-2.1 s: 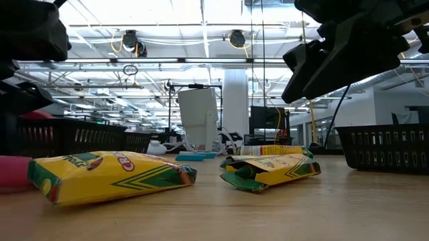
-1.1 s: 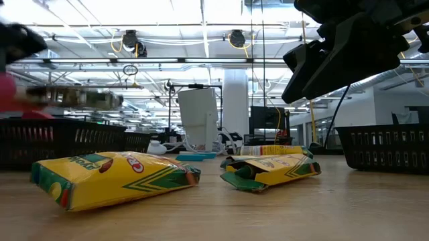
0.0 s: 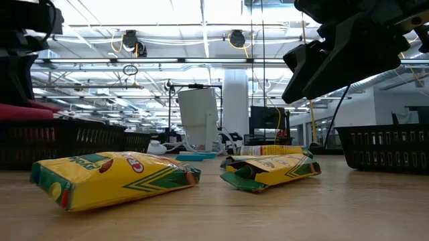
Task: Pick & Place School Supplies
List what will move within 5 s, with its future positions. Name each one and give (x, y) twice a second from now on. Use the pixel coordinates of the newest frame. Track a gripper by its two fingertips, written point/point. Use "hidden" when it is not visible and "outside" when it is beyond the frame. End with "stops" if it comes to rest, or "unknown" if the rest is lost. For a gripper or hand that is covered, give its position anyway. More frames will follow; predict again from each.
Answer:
yellow crayon box: (275, 153) (275, 153) (275, 153) (275, 153) (275, 153) (275, 153) (275, 153) (275, 153) (275, 153) (274, 152) (266, 144)
robot's left gripper: (31, 112)/(28, 113) (34, 112)/(24, 119) (45, 97)/(31, 105) (91, 28)/(86, 23) (139, 11)/(137, 4) (163, 46)/(162, 41) (168, 58)/(166, 54) (169, 61)/(167, 57) stops
robot's right gripper: (303, 93)/(285, 98) (303, 93)/(285, 98) (303, 93)/(285, 98) (262, 81)/(254, 82) (225, 76)/(222, 79) (259, 118)/(251, 117) (270, 126)/(263, 129) (276, 148)/(268, 149) (277, 163)/(268, 162) (273, 165)/(269, 164) (270, 162)/(268, 161)

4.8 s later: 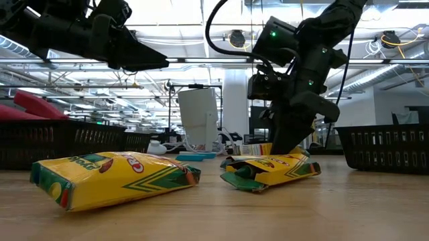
yellow crayon box: (271, 151) (259, 132) (312, 114) (365, 95) (403, 110) (385, 134) (334, 141) (319, 148) (315, 155) stops
black plastic basket: (397, 149) (397, 149) (397, 149) (397, 149) (397, 149) (384, 149) (334, 148) (318, 148) (314, 148) stops
robot's right gripper: (271, 164)/(269, 164) (262, 139)/(260, 139) (295, 108)/(293, 108) (362, 102)/(359, 102) (416, 109)/(412, 110) (392, 147)/(389, 147) (326, 144)/(325, 145) (308, 157)/(306, 156) (309, 125)/(305, 126) (409, 77)/(395, 90) outside

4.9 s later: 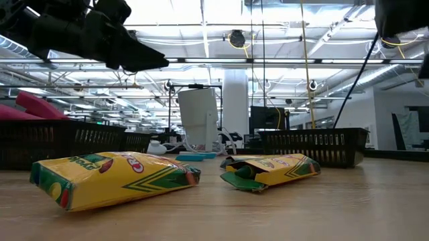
yellow crayon box: hidden hidden hidden hidden hidden hidden hidden (387, 140) (332, 112) (311, 115) (311, 139)
robot's right gripper: outside outside outside outside outside outside outside (366, 132)/(364, 134) (318, 109)/(317, 110) (304, 113)/(304, 113) (306, 133)/(304, 133)

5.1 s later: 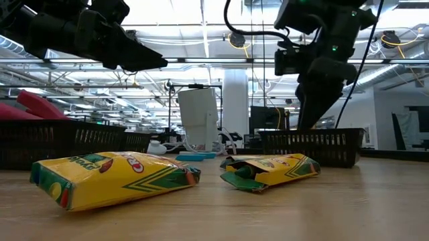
yellow crayon box: (258, 163) (258, 163) (258, 163) (258, 163) (256, 164) (257, 159) (257, 138) (257, 116) (264, 109) (281, 125) (298, 140)
robot's right gripper: (302, 132)/(300, 132) (281, 95)/(274, 101) (285, 137)/(272, 139) (272, 142)/(260, 143) (264, 161)/(252, 158) (270, 180)/(257, 174) (265, 176)/(261, 174) (248, 133)/(245, 132) (271, 105)/(269, 104) (309, 136)/(307, 134) (301, 139)/(297, 134)

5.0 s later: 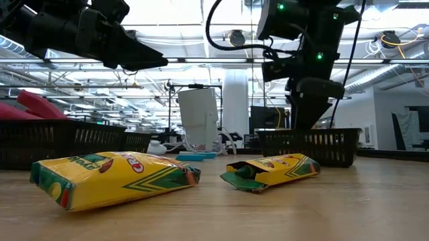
yellow crayon box with open flap: (272, 171) (272, 171) (272, 171) (273, 171) (273, 171) (263, 156) (253, 141) (271, 117) (291, 110) (307, 125) (312, 129)
robot's right gripper: (301, 139)/(297, 134) (295, 115)/(288, 115) (307, 120)/(283, 124) (305, 164)/(271, 159) (297, 185)/(270, 174) (284, 179)/(281, 178) (270, 149)/(268, 148) (258, 89)/(257, 89) (298, 115)/(298, 115) (312, 129)/(312, 128) (320, 134)/(320, 132)

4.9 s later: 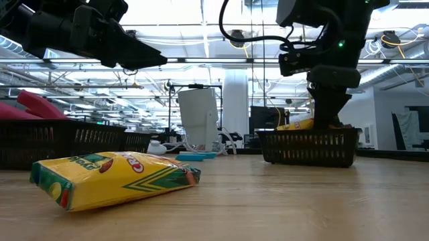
yellow crayon box: (114, 179) (114, 179) (114, 179) (114, 179) (114, 179) (114, 179) (115, 178) (119, 178) (137, 177) (156, 177) (170, 176)
robot's left gripper: (167, 59)/(160, 54) (167, 60)/(160, 55) (167, 60)/(160, 55) (167, 61)/(160, 57) (161, 56)/(150, 45) (145, 70)/(130, 40) (146, 109)/(146, 55) (128, 161)/(142, 128) (128, 191)/(143, 168) (157, 196)/(168, 184) (183, 186)/(185, 182)
robot's right gripper: (321, 134)/(321, 133) (312, 133)/(312, 129) (288, 116)/(283, 113) (257, 57)/(236, 75) (250, 111)/(227, 112) (280, 41)/(269, 38) (324, 79)/(308, 67) (340, 60)/(321, 48) (339, 57)/(321, 46) (334, 51)/(317, 41) (327, 52)/(311, 44)

